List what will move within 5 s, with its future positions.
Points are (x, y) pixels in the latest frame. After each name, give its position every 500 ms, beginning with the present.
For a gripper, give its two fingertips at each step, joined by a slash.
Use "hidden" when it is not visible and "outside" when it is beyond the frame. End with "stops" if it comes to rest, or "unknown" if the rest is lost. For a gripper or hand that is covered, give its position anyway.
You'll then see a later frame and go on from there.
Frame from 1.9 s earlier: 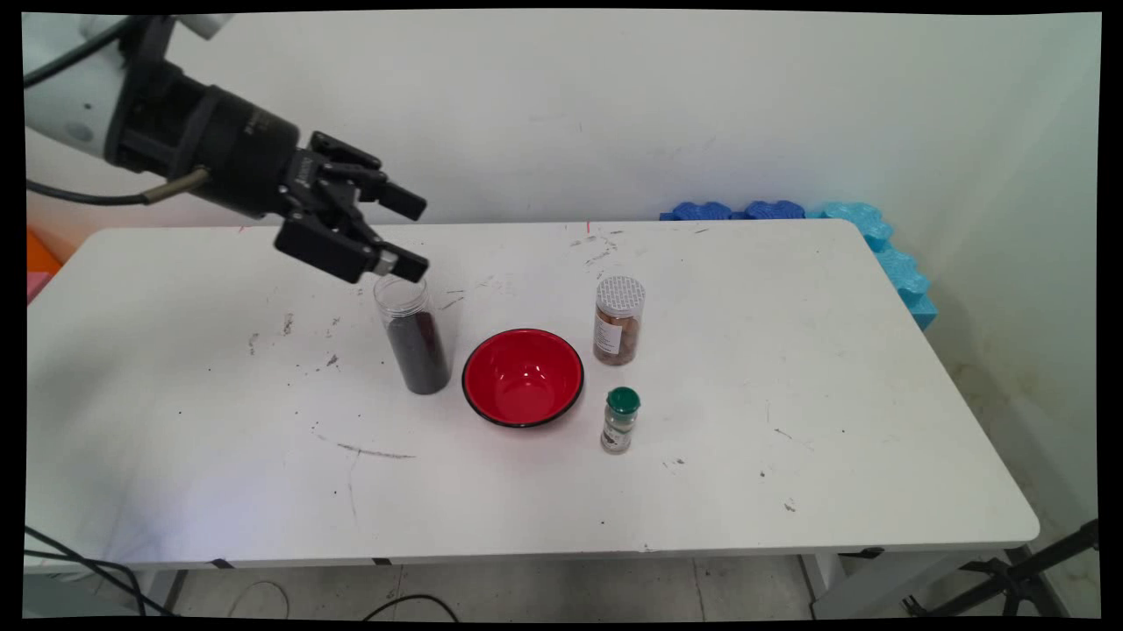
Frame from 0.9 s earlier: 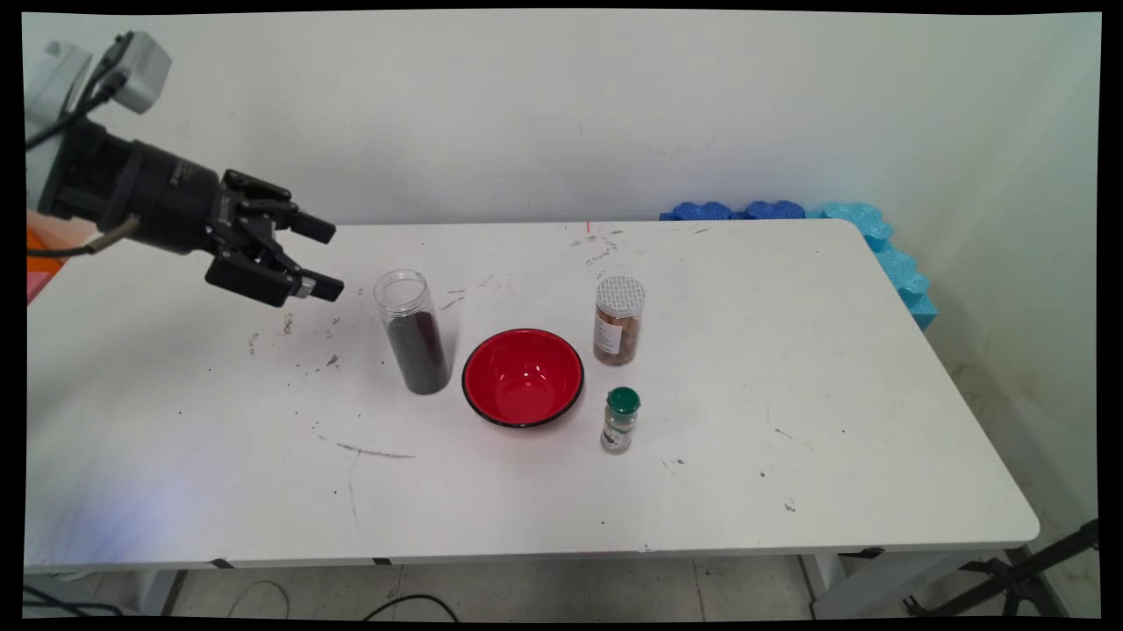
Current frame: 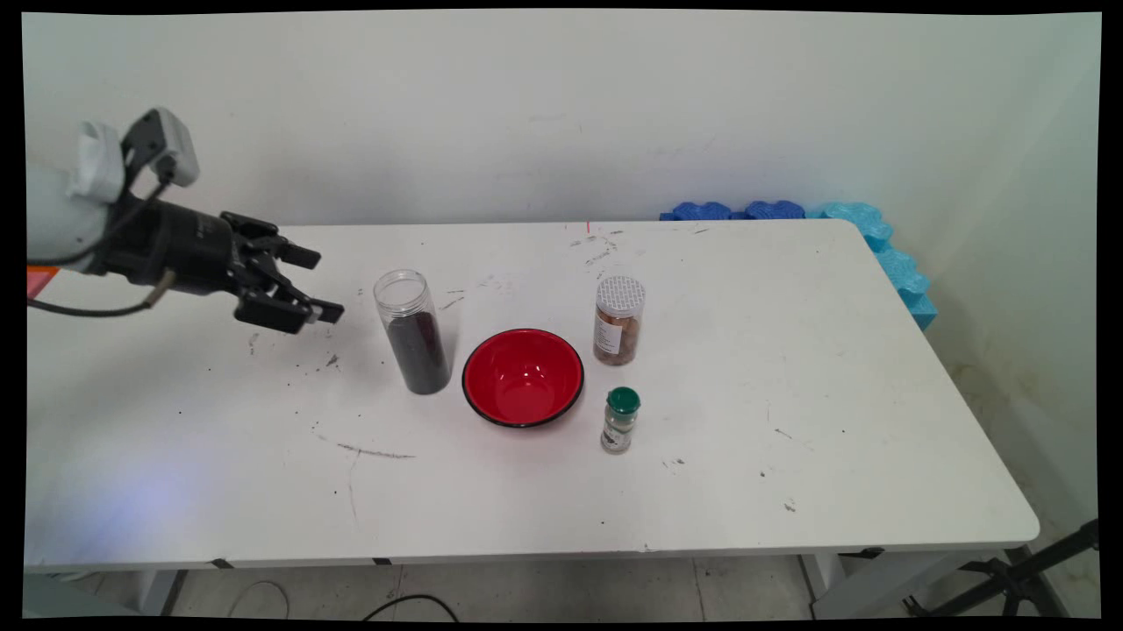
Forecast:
tall clear jar of black grains: (414, 333) (414, 333) (414, 333) (417, 334) (420, 334) (411, 336) (393, 349) (411, 383) (459, 407) (487, 417) (495, 421)
black two-finger gripper: (340, 315)/(318, 261) (375, 330)/(350, 278) (406, 336)/(383, 289) (416, 336)/(395, 295) (421, 335)/(404, 299) (416, 334)/(400, 300) (396, 348)/(379, 306) (406, 384)/(394, 332) (455, 403)/(445, 351) (487, 410)/(477, 363) (498, 405)/(489, 370)

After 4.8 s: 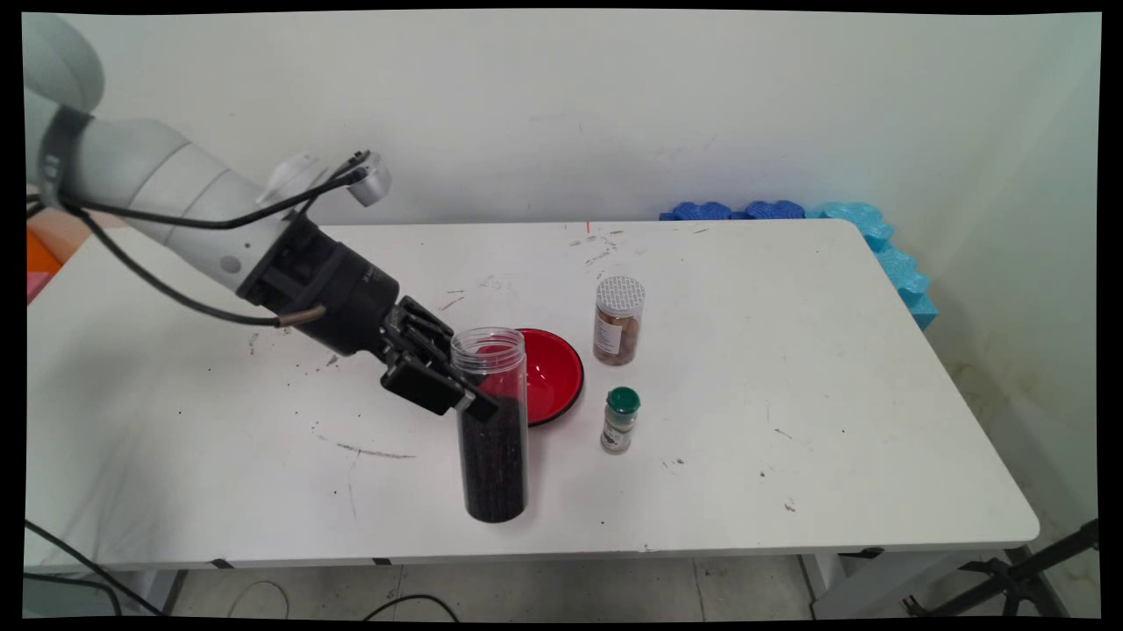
tall clear jar of black grains: (493, 424) (498, 416) (507, 405) (515, 391) (521, 377) (527, 368) (535, 368) (551, 364) (560, 356) (570, 342) (581, 321)
black two-finger gripper: (495, 414)/(486, 372) (503, 393)/(494, 368) (513, 369)/(498, 364) (520, 347)/(496, 361) (522, 329)/(491, 357) (525, 317)/(491, 356) (532, 317)/(500, 363) (542, 316)/(511, 365) (550, 311)/(519, 363) (557, 300)/(529, 353) (564, 281)/(542, 336)

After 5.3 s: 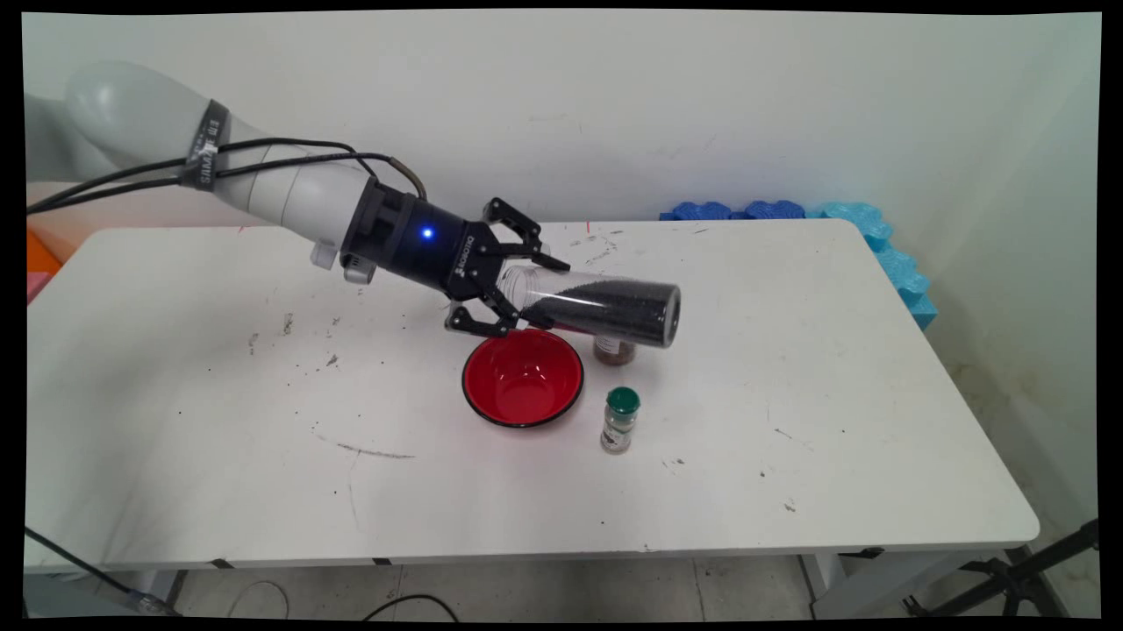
tall clear jar of black grains: (588, 307) (591, 287) (595, 268) (596, 267) (598, 269) (601, 276) (607, 281) (610, 283) stops
black two-finger gripper: (568, 268)/(551, 324) (569, 254)/(556, 308) (570, 240)/(561, 293) (570, 240)/(563, 293) (572, 243)/(565, 296) (575, 249)/(568, 304) (579, 256)/(573, 309) (583, 257)/(577, 312) (583, 256)/(575, 311) (583, 254)/(574, 310) (591, 250)/(578, 308)

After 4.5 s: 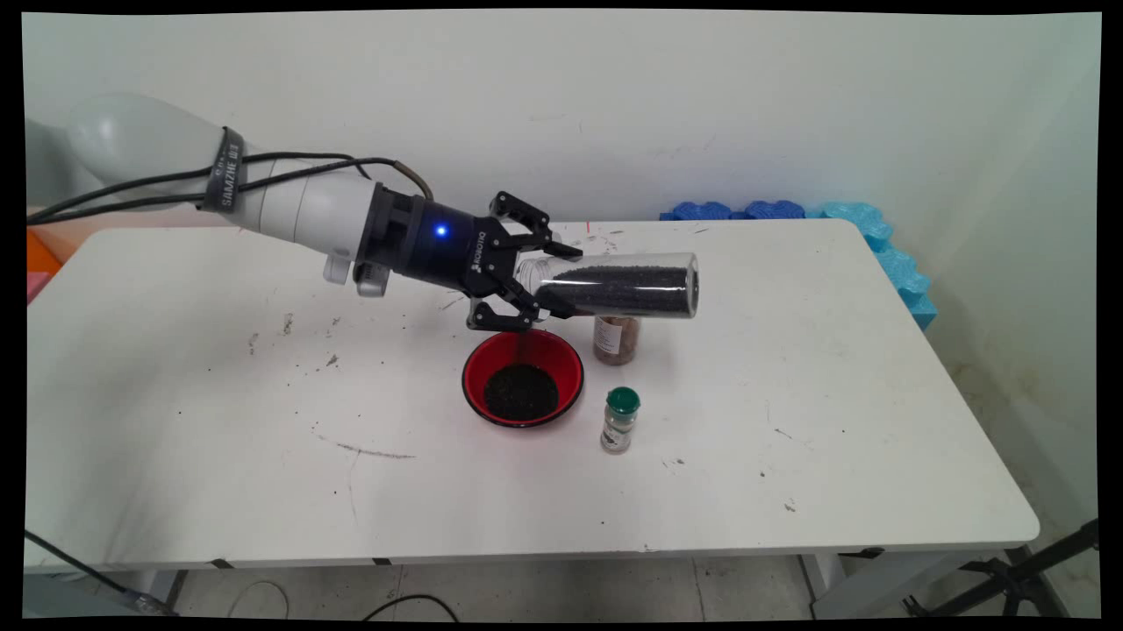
tall clear jar of black grains: (607, 286) (615, 286) (621, 287) (624, 289) (625, 290) (625, 289) (626, 283) (626, 260) (624, 227) (616, 207) (602, 193)
black two-finger gripper: (583, 254)/(574, 310) (590, 250)/(578, 308) (600, 245)/(581, 305) (605, 242)/(581, 297) (608, 239)/(580, 288) (613, 235)/(581, 272) (619, 233)/(588, 255) (627, 225)/(602, 224) (629, 208)/(611, 190) (621, 199)/(607, 169) (604, 193)/(594, 154)

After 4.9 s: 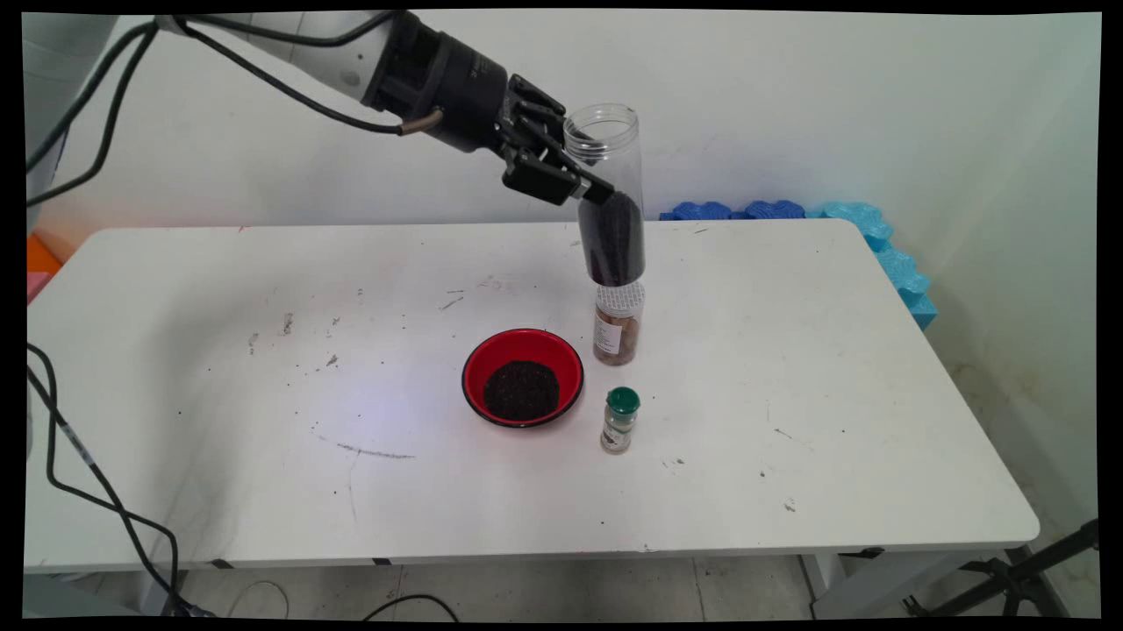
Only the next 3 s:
tall clear jar of black grains: (609, 195) (559, 181) (532, 202) (505, 225) (487, 247) (489, 265) (491, 280)
black two-finger gripper: (611, 195)/(600, 156) (560, 181)/(551, 141) (534, 202)/(524, 164) (509, 225)/(498, 189) (492, 247)/(480, 212) (494, 266)/(482, 232) (497, 282)/(484, 249)

